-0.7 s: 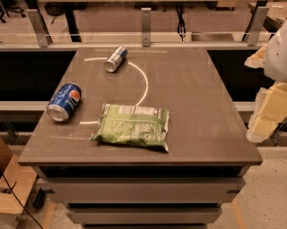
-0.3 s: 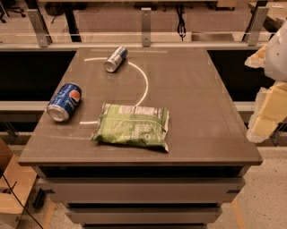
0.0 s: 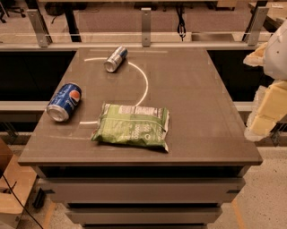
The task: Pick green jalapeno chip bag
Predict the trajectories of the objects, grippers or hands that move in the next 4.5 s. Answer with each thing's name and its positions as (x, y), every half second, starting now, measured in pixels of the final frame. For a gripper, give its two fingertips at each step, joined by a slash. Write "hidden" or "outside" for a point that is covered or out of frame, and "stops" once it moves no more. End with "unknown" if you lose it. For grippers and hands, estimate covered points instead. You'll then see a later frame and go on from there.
green jalapeno chip bag: (132, 126) (132, 126) (132, 126) (132, 126) (132, 126) (132, 126) (132, 126) (132, 127) (131, 130) (133, 110)
robot gripper: (250, 137)/(244, 62) (211, 132)/(206, 63) (196, 131)/(192, 64) (187, 131)/(184, 67) (162, 133)/(161, 76) (142, 140)/(142, 86) (131, 144)/(131, 97) (125, 143)/(126, 107) (122, 132)/(123, 116) (125, 106)/(126, 99)

